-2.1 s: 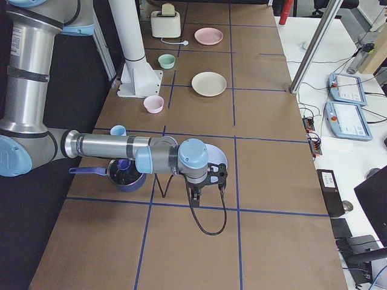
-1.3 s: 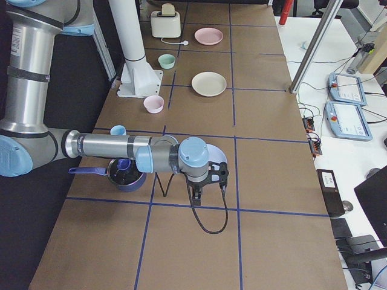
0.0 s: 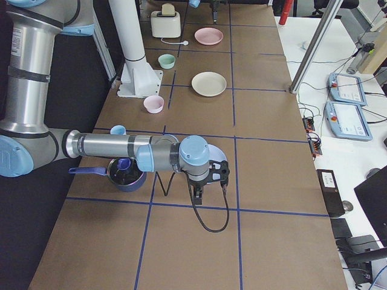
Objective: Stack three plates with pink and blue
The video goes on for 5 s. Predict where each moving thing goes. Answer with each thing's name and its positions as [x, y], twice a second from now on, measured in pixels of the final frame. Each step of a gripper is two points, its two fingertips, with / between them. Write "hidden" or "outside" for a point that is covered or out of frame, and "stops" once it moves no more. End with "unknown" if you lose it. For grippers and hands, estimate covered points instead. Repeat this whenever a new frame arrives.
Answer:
pink plate: [209, 36] [209, 36] [209, 36] [209, 35] [209, 34] [222, 39] [222, 52] [216, 70] [211, 80] [209, 83] [209, 83]
robot's left gripper: [214, 21]/[215, 25] [211, 28]/[212, 32] [209, 31]/[210, 34] [207, 30]/[207, 30] [208, 26]/[208, 26] [220, 28]/[220, 28] [220, 51]/[220, 51] [209, 66]/[210, 66] [205, 68]/[206, 68] [206, 61]/[210, 63] [207, 48]/[211, 52]
robot's right gripper: [201, 177]/[200, 199] [201, 177]/[200, 199] [201, 177]/[200, 198] [201, 177]/[200, 199] [201, 177]/[200, 199] [202, 176]/[202, 197] [202, 175]/[202, 197] [202, 173]/[202, 195] [203, 171]/[202, 192] [203, 169]/[203, 190] [206, 170]/[205, 190]

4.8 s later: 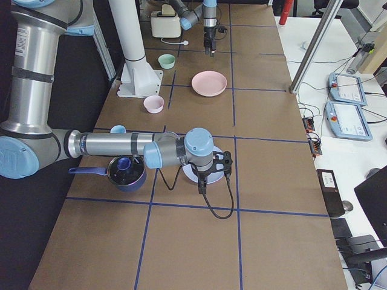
blue plate: [205, 164] [205, 164] [205, 164] [205, 163] [206, 162] [212, 145] [232, 107] [230, 93] [222, 84] [215, 75] [212, 76]
robot's left gripper: [208, 55]/[212, 57] [205, 41]/[208, 46] [206, 32]/[207, 38] [207, 30]/[209, 35] [208, 28]/[209, 34] [211, 20]/[211, 27] [217, 7]/[215, 13] [218, 4]/[215, 9] stops
robot's right gripper: [204, 168]/[204, 189] [206, 173]/[204, 192] [203, 173]/[201, 190] [202, 178]/[199, 190] [202, 181]/[202, 182] [210, 163]/[210, 164] [230, 126]/[229, 127] [228, 92]/[227, 93] [211, 81]/[211, 82] [208, 82]/[207, 83] [208, 83]/[207, 87]

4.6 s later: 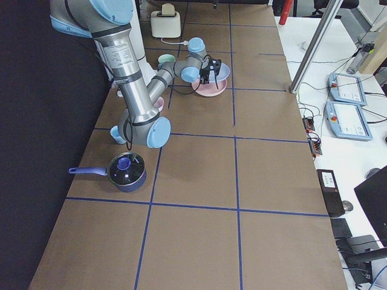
blue plate: [213, 72] [211, 77] [210, 82] stops
robot's left gripper: [218, 4]/[215, 9] [218, 4]/[215, 9] [218, 3]/[215, 9] [218, 0]/[215, 5] outside/[214, 1] stops
robot's right gripper: [208, 83]/[207, 83] [208, 81]/[206, 88] [213, 83]/[211, 95] [221, 113]/[224, 126] [214, 158]/[220, 177] [206, 174]/[209, 194] [203, 186]/[205, 207] [200, 194]/[200, 217] stops

